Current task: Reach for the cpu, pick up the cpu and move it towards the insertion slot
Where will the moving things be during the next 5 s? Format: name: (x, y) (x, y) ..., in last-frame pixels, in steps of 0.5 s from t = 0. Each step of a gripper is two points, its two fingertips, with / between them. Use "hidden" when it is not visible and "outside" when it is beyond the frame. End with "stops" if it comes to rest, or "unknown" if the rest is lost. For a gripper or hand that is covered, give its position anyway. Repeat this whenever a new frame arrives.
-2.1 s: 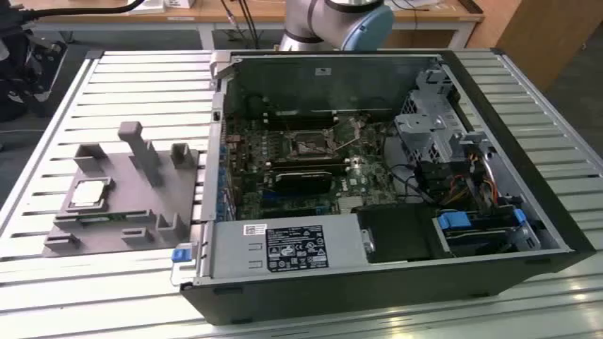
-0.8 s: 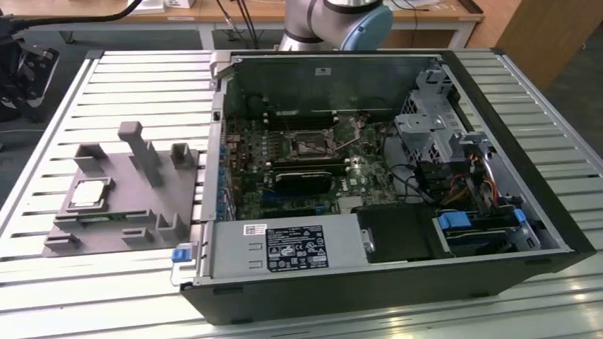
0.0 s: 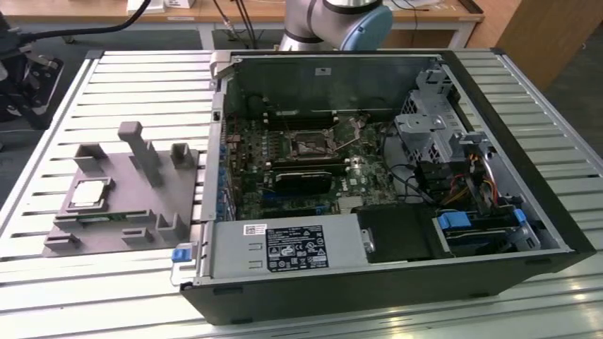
black two-finger gripper: (0, 127)/(41, 125) (0, 131)/(45, 129) (1, 136)/(49, 134) (8, 140)/(60, 138) (16, 144)/(71, 143) (23, 149)/(81, 148) (27, 153)/(87, 152) (30, 158)/(89, 156) (33, 163)/(92, 161) (36, 167)/(94, 165) (39, 171)/(96, 168)

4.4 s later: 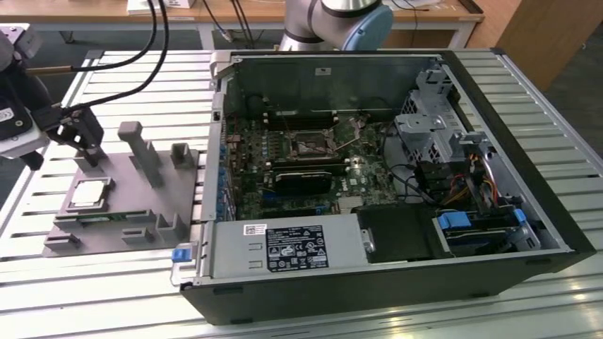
black two-finger gripper: (36, 167)/(93, 164) (39, 170)/(95, 167) (41, 174)/(97, 171) (44, 177)/(99, 174) (47, 181)/(101, 178) (49, 183)/(103, 180) (52, 186)/(104, 182) (54, 188)/(106, 184) (57, 190)/(108, 186) stops

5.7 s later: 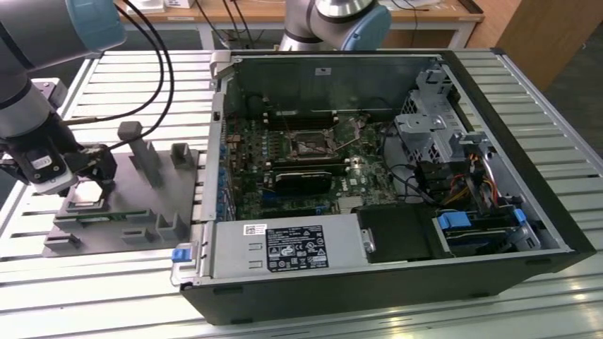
silver square CPU chip: (88, 193) (87, 193) (87, 193) (87, 193) (87, 193) (84, 191) (80, 186) (76, 180) (72, 175) (67, 169) (61, 162)
black two-finger gripper: (63, 194)/(107, 189) (65, 194)/(106, 190) (67, 195)/(106, 191) (69, 195)/(105, 191) (71, 196)/(104, 192) (68, 193)/(101, 189) (63, 188)/(98, 185) (59, 183)/(94, 180) (55, 178)/(90, 175) (49, 171)/(86, 169) (43, 164)/(80, 161)

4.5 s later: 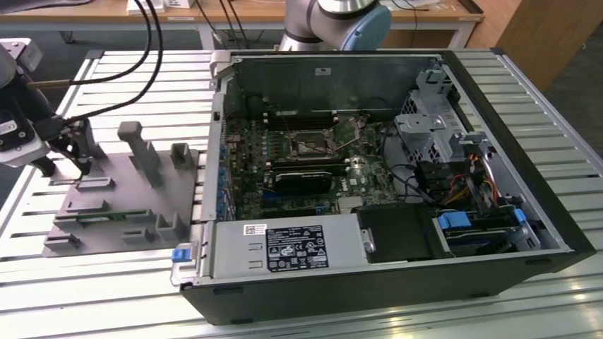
silver square CPU chip: (67, 169) (61, 162) (54, 155) (46, 146) (36, 136) (24, 123) (12, 110) (9, 104) (11, 100) (17, 100) (23, 101)
black two-finger gripper: (49, 171)/(86, 169) (43, 164)/(80, 161) (35, 157)/(74, 154) (27, 148)/(67, 146) (19, 137)/(57, 134) (11, 125)/(46, 122) (3, 112)/(36, 109) (0, 106)/(32, 102) (0, 102)/(36, 98) (0, 102)/(42, 99) (2, 103)/(49, 99)

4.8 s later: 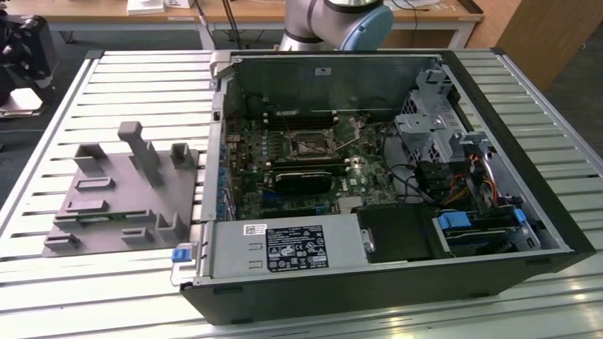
silver square CPU chip: (21, 101) (27, 101) (34, 101) (43, 100) (55, 100) (63, 100) (70, 100) (79, 99) (86, 98) (93, 98) (99, 97)
black two-finger gripper: (0, 103)/(46, 99) (6, 103)/(53, 99) (12, 103)/(60, 99) (20, 102)/(69, 99) (33, 102)/(80, 98) (42, 101)/(88, 98) (50, 101)/(95, 98) (58, 100)/(102, 98) (65, 100)/(109, 98) (72, 99)/(116, 97) (79, 99)/(122, 97)

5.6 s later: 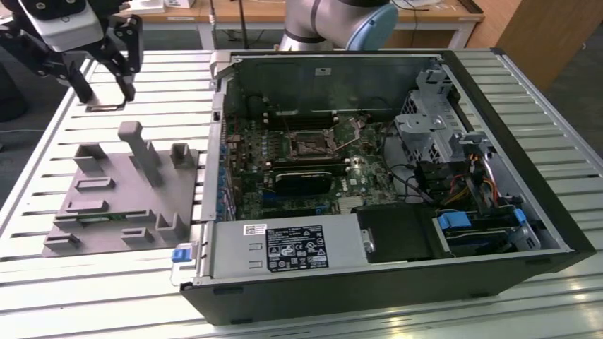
silver square CPU chip: (107, 95) (114, 93) (120, 90) (125, 87) (133, 84) (145, 82) (160, 81) (177, 80) (194, 80) (209, 80) (222, 80)
black two-finger gripper: (87, 97)/(129, 95) (93, 94)/(135, 93) (99, 92)/(141, 90) (106, 89)/(147, 88) (114, 86)/(154, 84) (126, 84)/(166, 82) (141, 83)/(181, 81) (159, 82)/(197, 80) (175, 82)/(213, 80) (190, 82)/(229, 80) (204, 82)/(242, 80)

